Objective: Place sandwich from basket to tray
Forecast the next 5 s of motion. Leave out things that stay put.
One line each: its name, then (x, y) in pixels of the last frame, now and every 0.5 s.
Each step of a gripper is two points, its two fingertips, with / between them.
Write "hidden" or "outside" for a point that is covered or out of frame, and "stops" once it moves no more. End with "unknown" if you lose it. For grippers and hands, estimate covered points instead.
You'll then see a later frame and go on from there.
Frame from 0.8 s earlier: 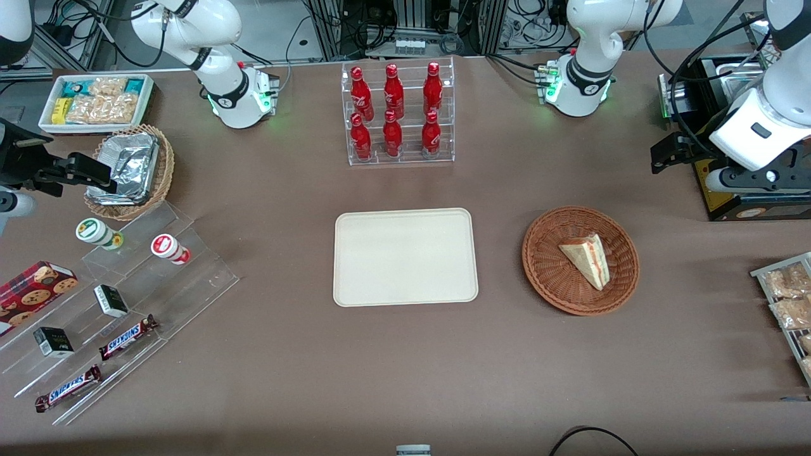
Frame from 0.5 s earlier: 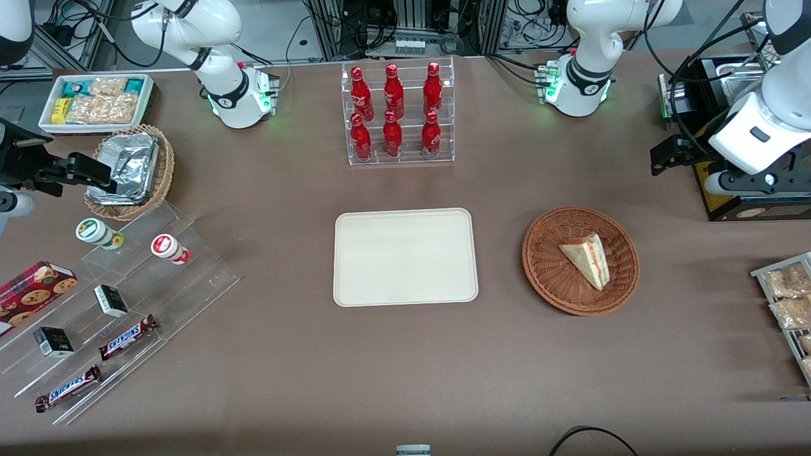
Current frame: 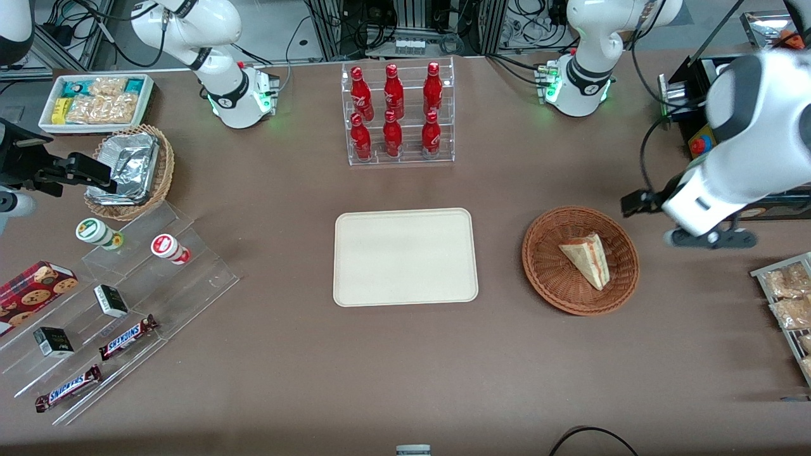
wedge sandwich: (587, 260) (587, 260) (587, 260) (587, 260) (588, 260) (571, 258) (514, 264) (446, 263) (417, 259) (405, 256) (405, 256)
gripper: (626, 214)/(671, 214) (595, 241)/(633, 241) (591, 254)/(615, 232) (578, 258)/(599, 235) (577, 256)/(591, 241) (584, 245)/(591, 241) (513, 249)/(520, 247) (439, 244)/(445, 242) (399, 233)/(405, 231) (400, 240)/(405, 238) (397, 244)/(411, 240)

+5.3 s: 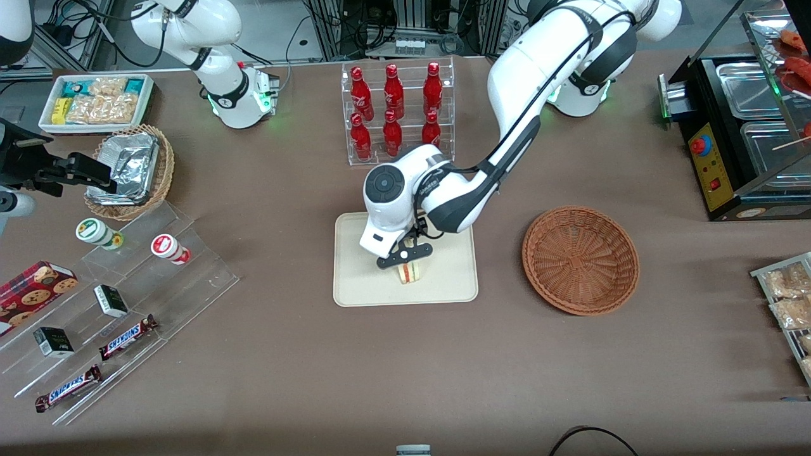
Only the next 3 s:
gripper: (386, 248)/(413, 240) (388, 247)/(424, 234) (436, 258)/(475, 244) (516, 247)/(560, 242) (600, 230)/(648, 232) (656, 221)/(709, 224) (715, 201)/(770, 197)

